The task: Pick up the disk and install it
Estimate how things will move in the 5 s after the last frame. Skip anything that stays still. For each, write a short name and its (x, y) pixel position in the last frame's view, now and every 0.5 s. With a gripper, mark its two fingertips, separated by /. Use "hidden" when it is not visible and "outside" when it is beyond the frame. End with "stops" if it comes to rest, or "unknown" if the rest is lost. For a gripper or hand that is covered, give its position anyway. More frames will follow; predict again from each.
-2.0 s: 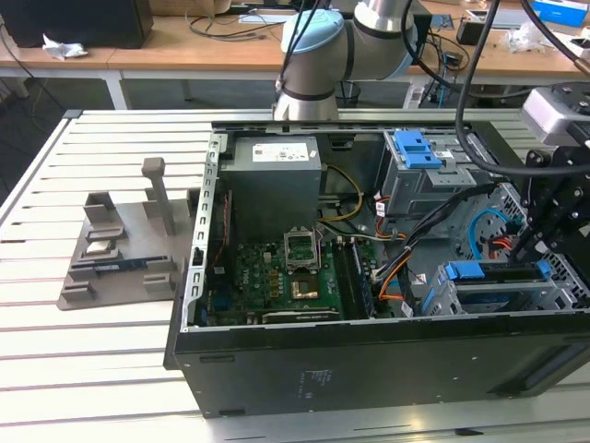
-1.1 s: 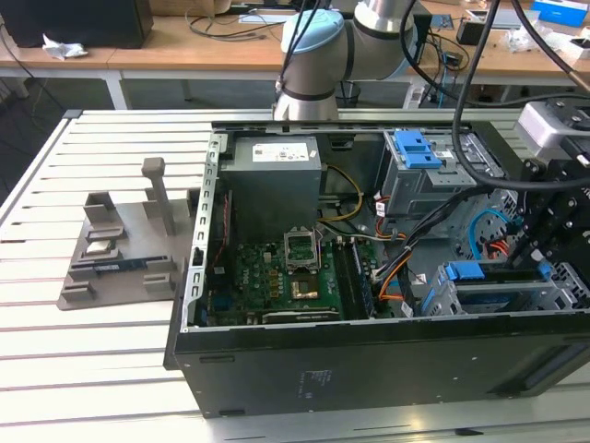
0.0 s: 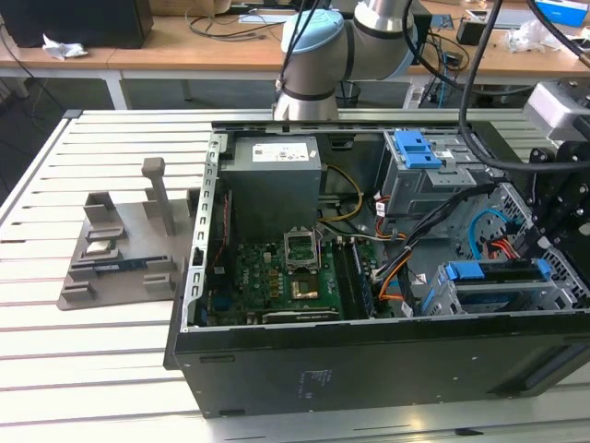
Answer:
robot gripper: (517, 253)/(524, 258) (528, 231)/(535, 236) (532, 226)/(538, 232) (535, 224)/(541, 230) (535, 224)/(541, 230) (533, 220)/(541, 231) (529, 214)/(538, 233) (512, 220)/(522, 234) (505, 224)/(515, 235) (504, 227)/(512, 235) (504, 230)/(509, 236)

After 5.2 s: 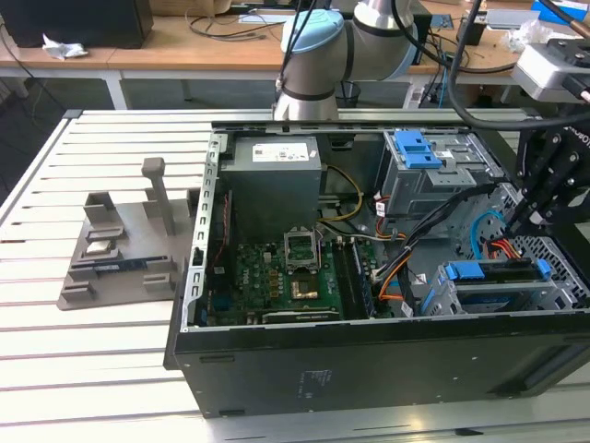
blue SATA cable: (490, 228) (488, 232) (486, 235) (485, 239) stops
robot gripper: (503, 231)/(508, 236) (501, 239)/(506, 245) (498, 247)/(504, 253) (496, 256)/(501, 262) (497, 258)/(503, 264) (498, 260)/(504, 267) (496, 260)/(501, 266) (495, 260)/(500, 267) (494, 262)/(499, 268) (493, 263)/(499, 269) (500, 256)/(506, 266)

